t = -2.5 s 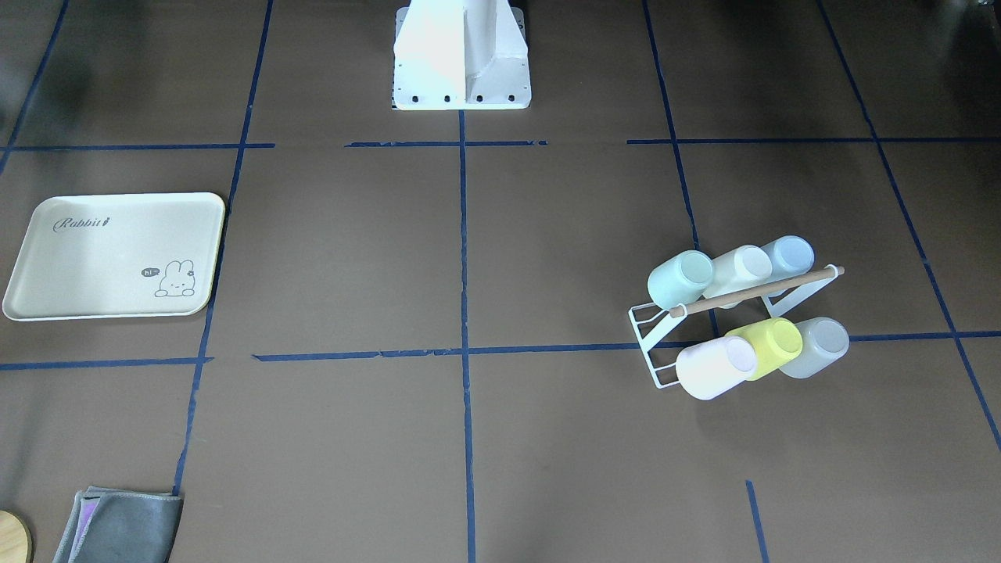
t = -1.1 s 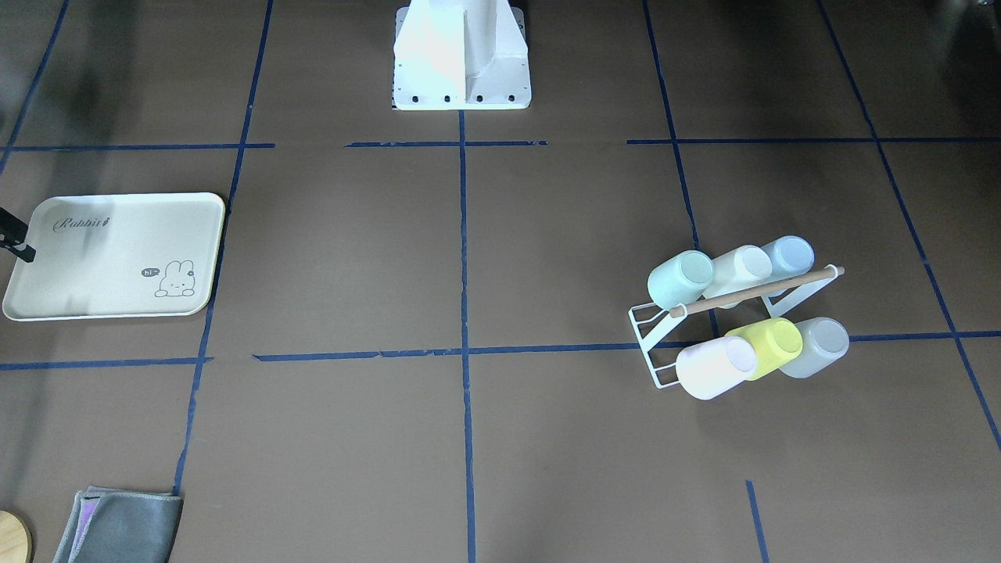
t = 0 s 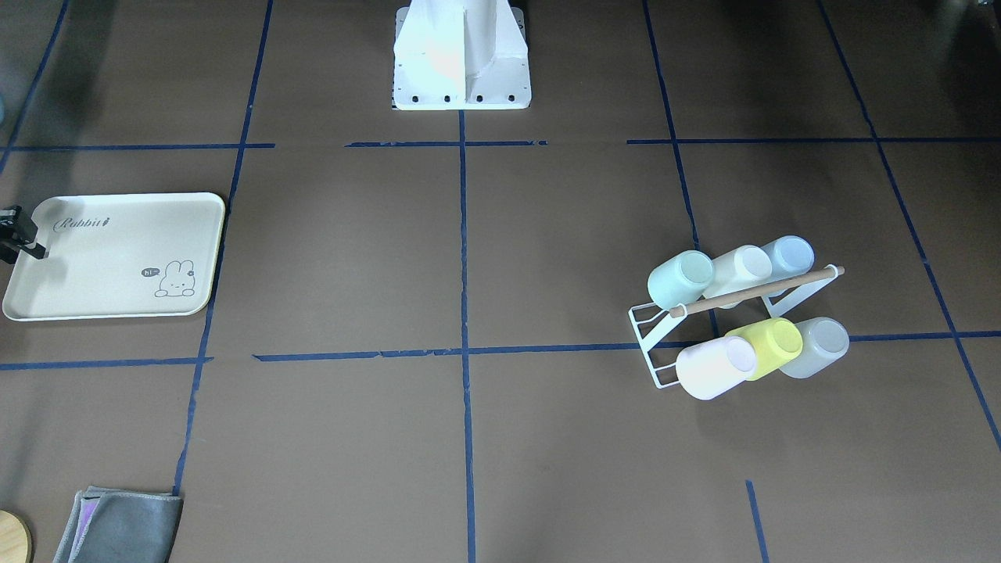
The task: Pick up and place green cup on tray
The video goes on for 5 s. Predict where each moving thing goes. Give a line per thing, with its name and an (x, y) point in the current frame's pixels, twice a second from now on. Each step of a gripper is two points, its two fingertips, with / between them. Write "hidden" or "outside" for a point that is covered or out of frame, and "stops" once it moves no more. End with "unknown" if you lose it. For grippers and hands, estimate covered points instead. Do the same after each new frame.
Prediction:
white rabbit tray: (114, 255) (121, 249) (141, 246) (192, 248) (244, 249) (300, 252) (360, 254) (421, 257) (445, 255) (450, 250) (455, 246)
robot's right gripper: (44, 254)/(18, 259) (39, 255)/(29, 257) (40, 252)/(37, 252) (63, 244)/(61, 245) (121, 250)/(118, 251) (209, 261)/(206, 262) (283, 264)/(280, 265) (331, 257)/(328, 258) (364, 246)/(361, 246) stops

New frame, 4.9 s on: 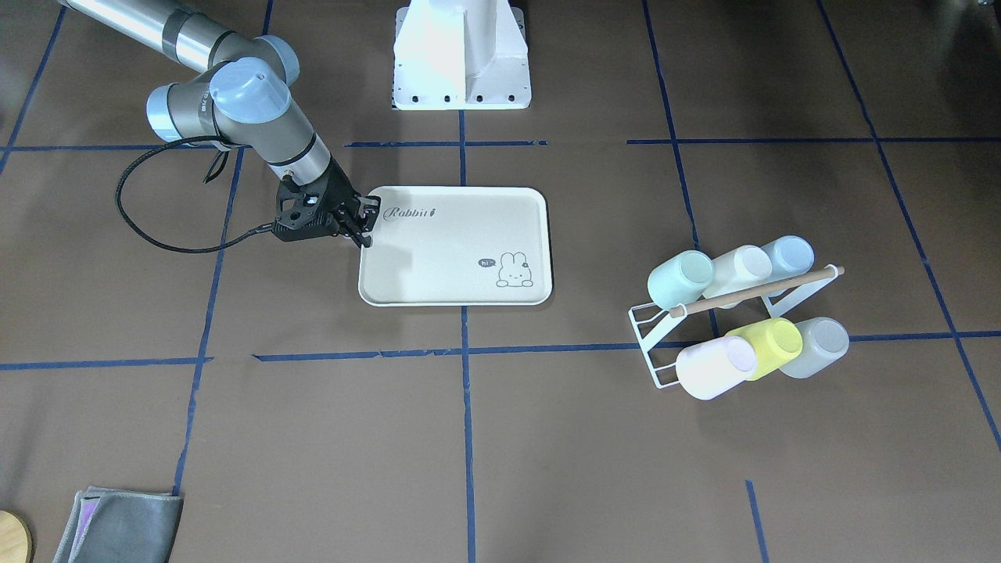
robot's right gripper: (368, 245)/(365, 245) (375, 247)/(347, 251) (323, 253)/(267, 261) (176, 247)/(107, 262) (4, 230)/outside outside outside stops

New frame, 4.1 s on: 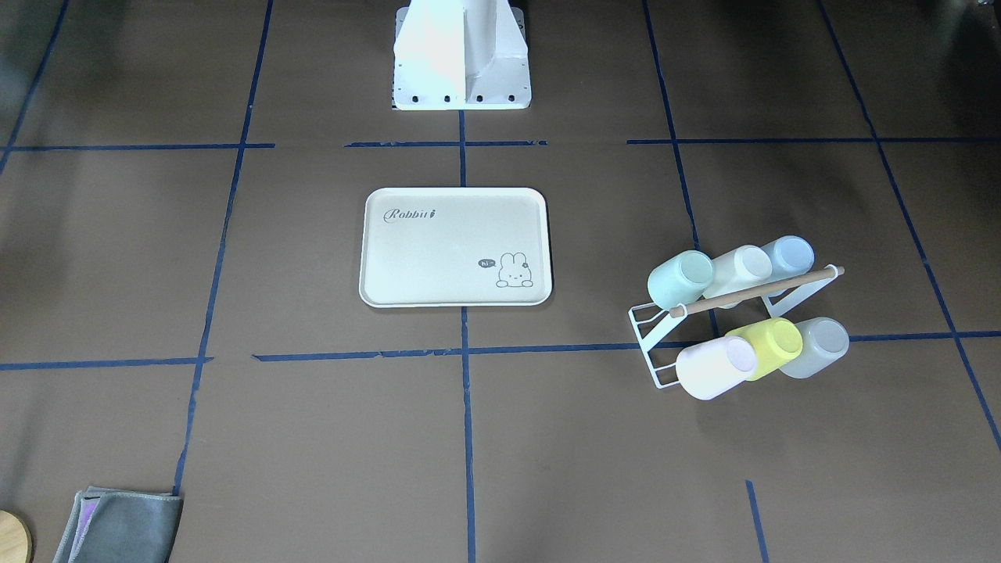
robot's left gripper: outside outside outside (994, 275)/(916, 243) (850, 274)/(776, 229) (785, 262)/(725, 214) (755, 235)/(719, 193) (730, 231)/(727, 187) (710, 247)/(718, 203) (678, 263)/(694, 219) (671, 284)/(691, 241)

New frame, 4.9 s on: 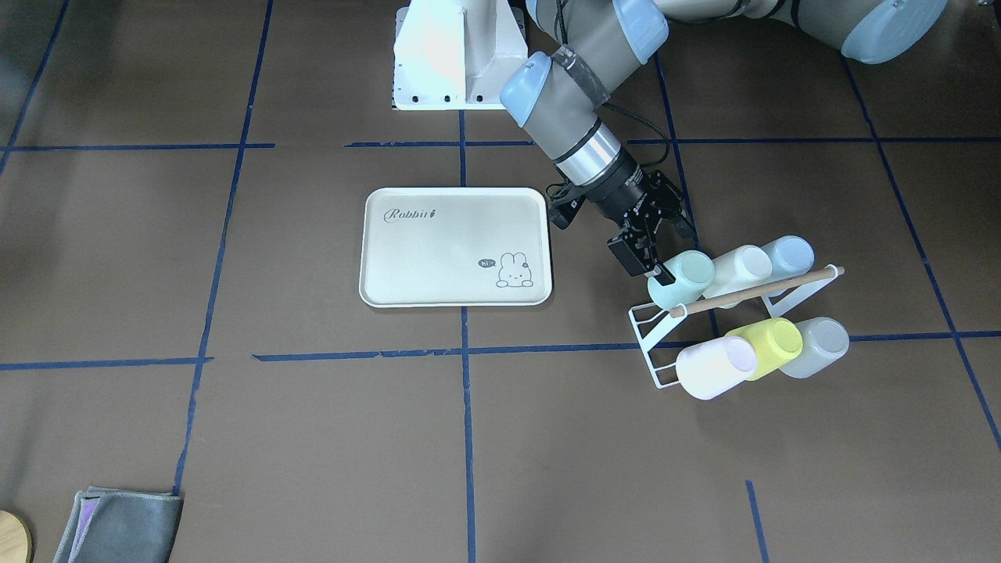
mint green cup: (680, 278) (681, 278) (682, 277) (685, 279) (691, 284) (697, 281) (704, 271) (710, 260) (677, 247) (642, 233) (608, 220)
robot's left gripper: (672, 282)/(691, 238) (669, 295)/(689, 253) (667, 303)/(687, 262) (663, 314)/(683, 274) (670, 316)/(685, 284) (673, 313)/(686, 286) (674, 303)/(685, 279) (678, 287)/(689, 264) (687, 261)/(697, 240) (638, 238)/(635, 221) (595, 228)/(573, 214)

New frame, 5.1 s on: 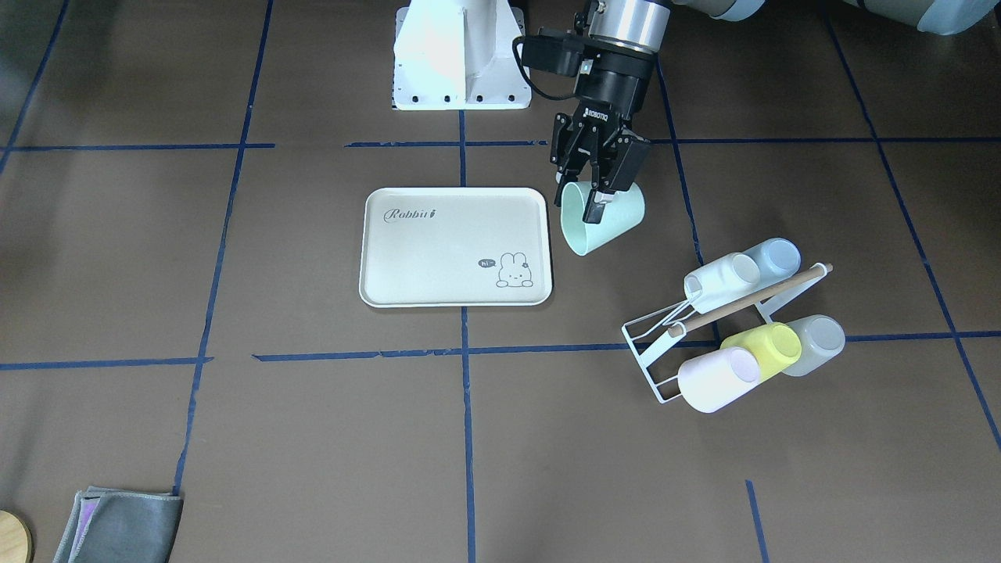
mint green cup: (602, 217) (566, 225) (531, 233) (502, 236) (482, 231) (461, 227) (453, 233) (453, 233) (455, 231) (457, 228) (464, 232)
robot's left gripper: (589, 225)/(564, 211) (553, 219)/(514, 199) (535, 229)/(494, 203) (529, 254)/(492, 224) (502, 240)/(473, 213) (474, 237)/(448, 210) (464, 246)/(437, 218) (469, 249)/(442, 221) (474, 248)/(447, 218) stops

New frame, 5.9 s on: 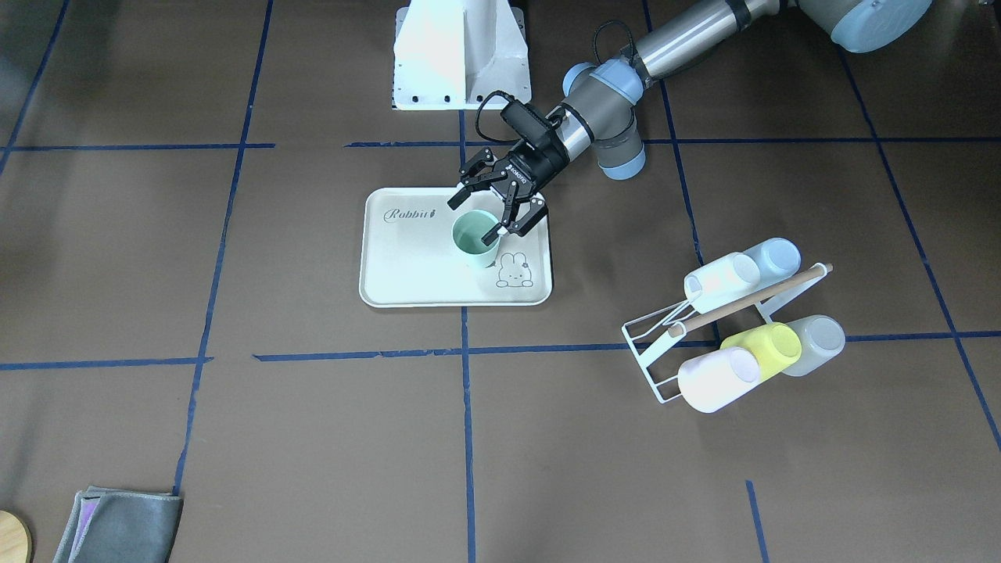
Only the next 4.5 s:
robot's left gripper: (481, 243)/(451, 211) (480, 236)/(447, 201) (484, 209)/(447, 168) (536, 219)/(494, 175) (695, 267)/(640, 217) (908, 310)/(834, 259) outside outside outside outside

